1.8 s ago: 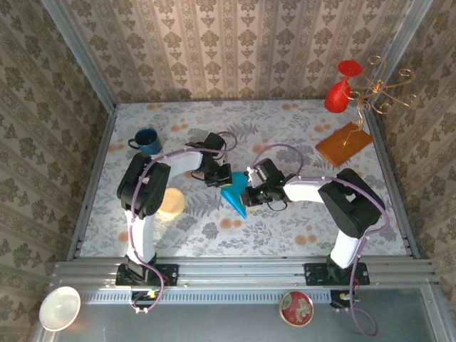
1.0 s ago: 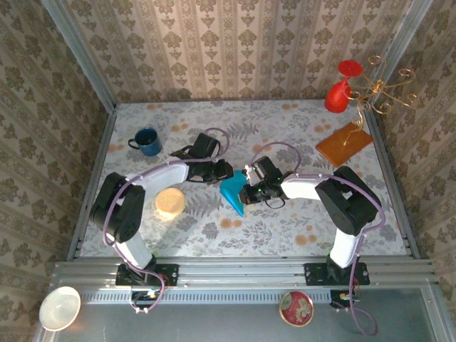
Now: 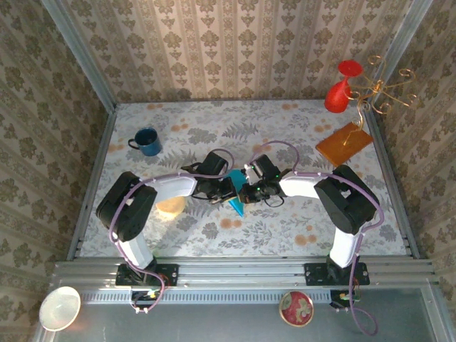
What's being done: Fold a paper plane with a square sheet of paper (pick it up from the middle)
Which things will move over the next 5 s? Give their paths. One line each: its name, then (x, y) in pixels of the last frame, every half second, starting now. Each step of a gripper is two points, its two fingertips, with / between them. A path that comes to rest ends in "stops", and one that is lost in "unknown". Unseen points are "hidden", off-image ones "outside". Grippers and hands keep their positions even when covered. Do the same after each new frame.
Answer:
robot's right gripper: (242, 198)/(242, 198) (241, 198)/(242, 198) (241, 198)/(242, 198) (239, 198)/(243, 197) (241, 190)/(245, 190) (234, 207)/(236, 207) (233, 207)/(235, 207) (233, 208)/(235, 208) (235, 210)/(236, 210) (246, 222)/(248, 222) (236, 206)/(237, 206)

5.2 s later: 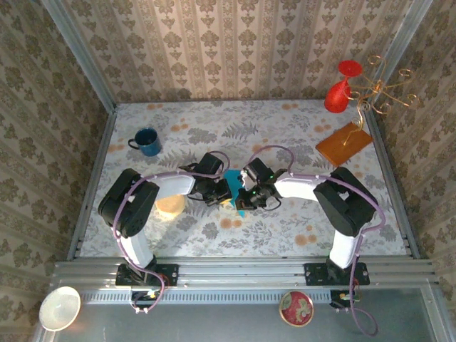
robot's left gripper: (228, 199)/(229, 199) (229, 196)/(230, 196) (226, 193)/(228, 193) (221, 189)/(222, 188) (222, 179)/(223, 179) (228, 190)/(229, 190) (228, 192)/(228, 192) (228, 192)/(228, 192) (226, 192)/(227, 191) (226, 197)/(227, 197) (226, 197)/(227, 197)
robot's right gripper: (238, 208)/(238, 208) (239, 209)/(240, 209) (239, 209)/(240, 209) (240, 209)/(240, 209) (240, 209)/(240, 209) (240, 208)/(240, 208) (238, 206)/(240, 206) (233, 202)/(234, 202) (234, 202)/(234, 202) (234, 203)/(234, 203) (249, 215)/(249, 215)

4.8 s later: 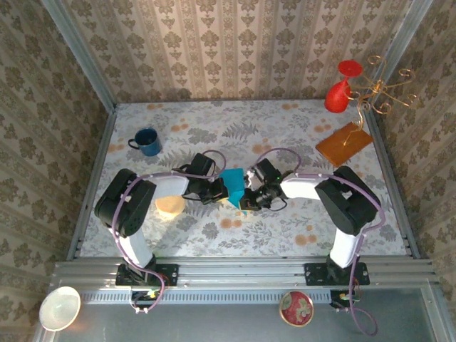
blue folded paper: (234, 187) (233, 186) (232, 185) (232, 185) (232, 184) (232, 184) (233, 184) (234, 183) (233, 182) (230, 179) (227, 178)
robot's left gripper: (226, 197)/(227, 197) (224, 194)/(228, 192) (211, 192)/(219, 186) (216, 195)/(222, 189) (220, 192)/(224, 188) (222, 190)/(225, 186) (228, 185)/(231, 182) (228, 188)/(230, 186) (228, 186)/(228, 186) (225, 183)/(225, 183) (222, 183)/(222, 183)
robot's right gripper: (242, 209)/(242, 209) (252, 213)/(253, 213) (234, 195)/(239, 196) (235, 193)/(240, 194) (237, 192)/(242, 193) (237, 192)/(242, 193) (238, 192)/(242, 193) (238, 191)/(242, 192) (239, 190)/(245, 191) (242, 184)/(253, 181) (232, 196)/(240, 191)

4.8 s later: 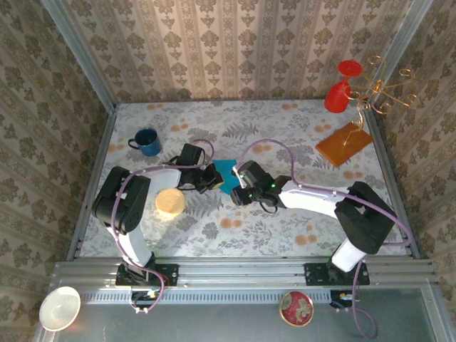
robot's left gripper: (222, 182)/(222, 182) (223, 183)/(223, 183) (223, 182)/(223, 182) (223, 182)/(223, 182) (221, 184)/(223, 182) (220, 182)/(220, 181) (220, 182)/(221, 182) (220, 182)/(221, 181) (204, 173)/(211, 166) (202, 183)/(208, 175) (218, 185)/(225, 180)
robot's right gripper: (236, 193)/(244, 188) (232, 198)/(238, 194) (233, 195)/(239, 191) (235, 195)/(240, 192) (235, 194)/(239, 192) (235, 195)/(239, 191) (232, 193)/(238, 189) (233, 193)/(237, 191) stops

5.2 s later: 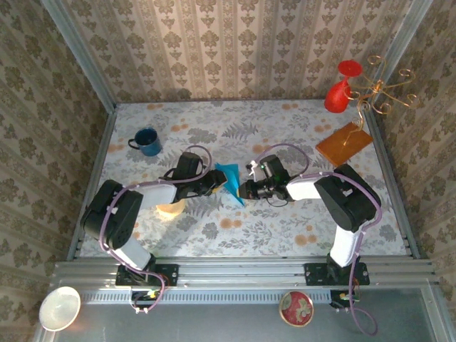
robot's left gripper: (221, 185)/(226, 180) (213, 182)/(219, 178) (225, 186)/(230, 183) (224, 189)/(232, 185) (223, 191)/(234, 185) (223, 191)/(234, 185) (223, 175)/(233, 169) (233, 176)/(236, 174) (236, 181)/(238, 179) stops
robot's right gripper: (237, 193)/(239, 193) (239, 197)/(241, 197) (239, 197)/(241, 197) (238, 197)/(240, 197) (238, 197)/(241, 197) (240, 196)/(241, 196) (241, 196)/(242, 196) (241, 195)/(242, 196) (241, 195)/(242, 196) (242, 194)/(246, 196) (245, 193)/(248, 195)

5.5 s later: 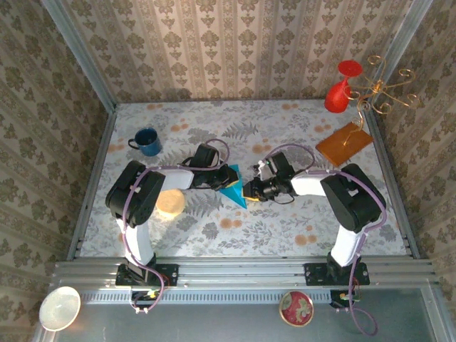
robot's right gripper: (242, 195)/(247, 196) (238, 193)/(242, 194) (238, 193)/(239, 193) (237, 193)/(237, 193) (237, 193)/(238, 193) (235, 192)/(239, 194) (243, 190)/(247, 192) (237, 195)/(239, 196) (236, 199)/(239, 199) stops

